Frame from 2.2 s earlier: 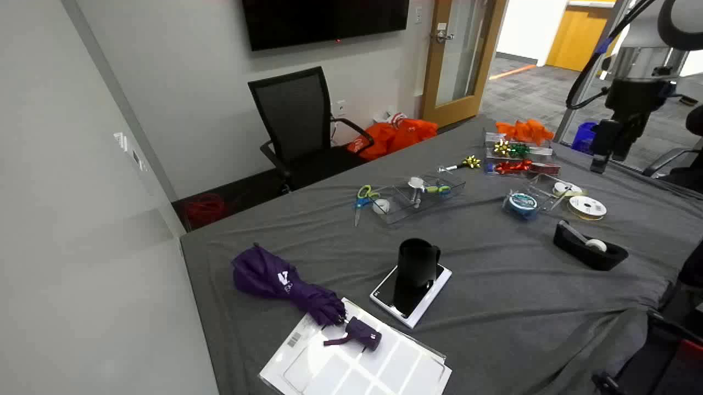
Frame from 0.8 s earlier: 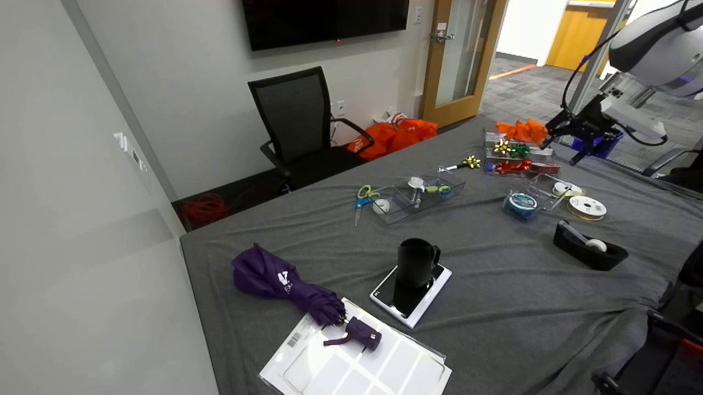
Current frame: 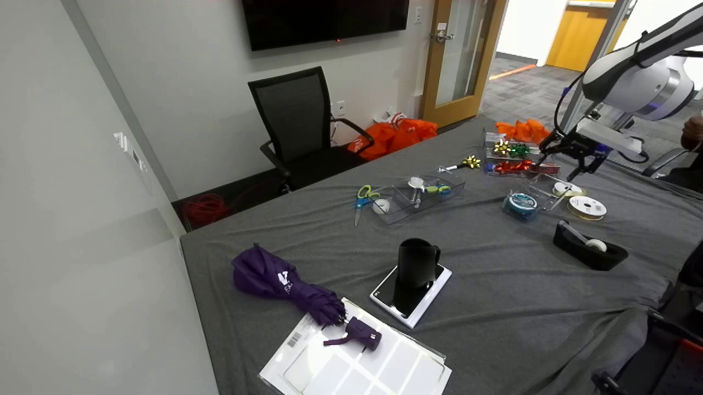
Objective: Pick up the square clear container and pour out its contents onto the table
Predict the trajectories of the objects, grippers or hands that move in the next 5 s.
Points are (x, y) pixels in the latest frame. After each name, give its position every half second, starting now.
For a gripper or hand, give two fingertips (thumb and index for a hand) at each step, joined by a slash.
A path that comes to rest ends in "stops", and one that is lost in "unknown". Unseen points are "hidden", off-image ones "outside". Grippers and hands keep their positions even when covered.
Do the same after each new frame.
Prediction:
square clear container: (523, 204) (523, 204) (523, 204) (523, 204) (523, 206) (522, 207) (520, 209) (517, 219) (518, 229) (524, 237) (528, 238)
teal ribbon spool: (523, 203) (523, 203) (523, 203) (523, 203) (523, 204) (523, 204) (521, 206) (518, 218) (519, 230) (525, 238) (529, 238)
small dark blue item: (526, 213) (526, 213) (526, 213) (526, 213) (526, 214) (526, 215) (525, 217) (523, 229) (525, 241) (534, 249) (540, 250)
human hand: (692, 121)/(685, 129) (686, 131)/(680, 136) (683, 142)/(673, 145) (688, 150)/(680, 153) (688, 141)/(680, 147) (688, 131)/(679, 140) (688, 122)/(679, 133) (689, 111)/(676, 124) (689, 103)/(671, 116) (676, 123)/(657, 134) (674, 143)/(656, 151)
gripper: (569, 179)/(540, 166) (568, 190)/(539, 174) (564, 203)/(537, 186) (552, 207)/(536, 197) (545, 206)/(543, 205) (545, 206)/(543, 205) (544, 209)/(542, 208) (538, 216)/(536, 215) (544, 231)/(542, 231) (554, 240)/(552, 240) (555, 237)/(553, 236)

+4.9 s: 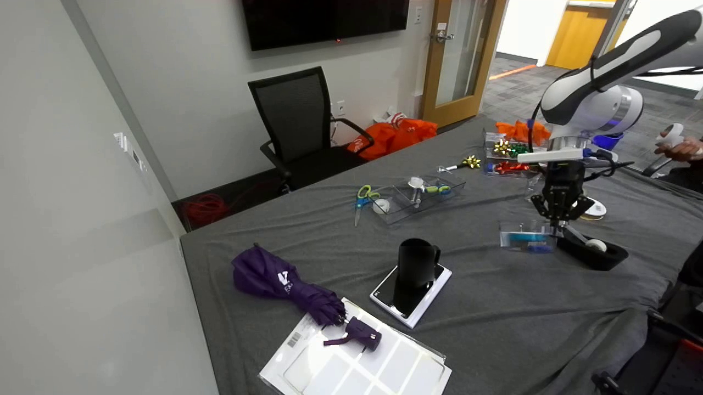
square clear container: (526, 236) (534, 244) (536, 238) (524, 239) (522, 238) (516, 238) (504, 233) (499, 228) (504, 230) (521, 237) (529, 246)
teal ribbon spool: (527, 236) (534, 243) (536, 238) (524, 238) (522, 237) (517, 236) (505, 232) (499, 232) (493, 234) stops
small dark blue item: (538, 248) (544, 255) (548, 246) (534, 245) (532, 244) (527, 242) (513, 237) (491, 235) (482, 238) stops
wooden rubber stamp: (521, 246) (530, 253) (534, 248) (523, 248) (521, 248) (516, 248) (504, 246) (497, 237) (492, 231) stops
human hand: (674, 142)/(656, 150) (673, 148)/(656, 152) (661, 160)/(645, 168) (680, 152)/(671, 160) (666, 117)/(656, 124) (673, 124)/(666, 133) outside outside outside outside outside
gripper: (556, 236)/(554, 236) (563, 243)/(561, 243) (564, 234)/(562, 234) (547, 234)/(546, 234) (546, 233)/(545, 234) (542, 236)/(541, 237) (530, 234)/(529, 235) (525, 230)/(524, 231) (529, 231)/(528, 232) (548, 239)/(546, 240) (558, 248)/(556, 249)

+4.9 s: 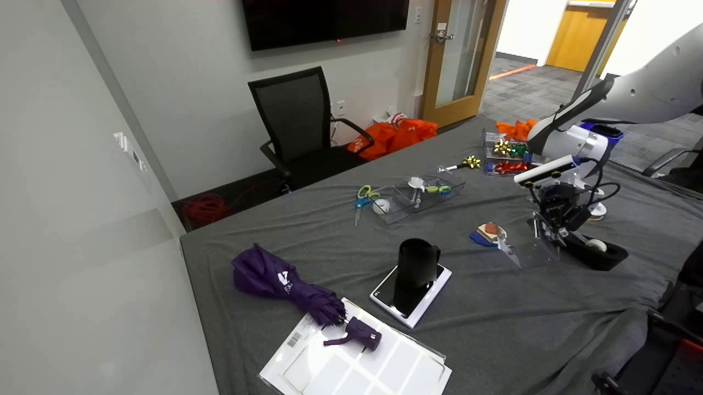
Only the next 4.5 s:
square clear container: (529, 244) (528, 262) (537, 279) (533, 270) (529, 262) (515, 252) (491, 235) (490, 251) stops
gripper: (558, 246)/(556, 246) (559, 265)/(556, 265) (572, 281)/(569, 280) (573, 275)/(571, 274) (559, 268)/(556, 267) (542, 260)/(540, 259) (518, 247)/(516, 246) (515, 264)/(514, 262) (514, 267)/(511, 264) (514, 265)/(503, 246)

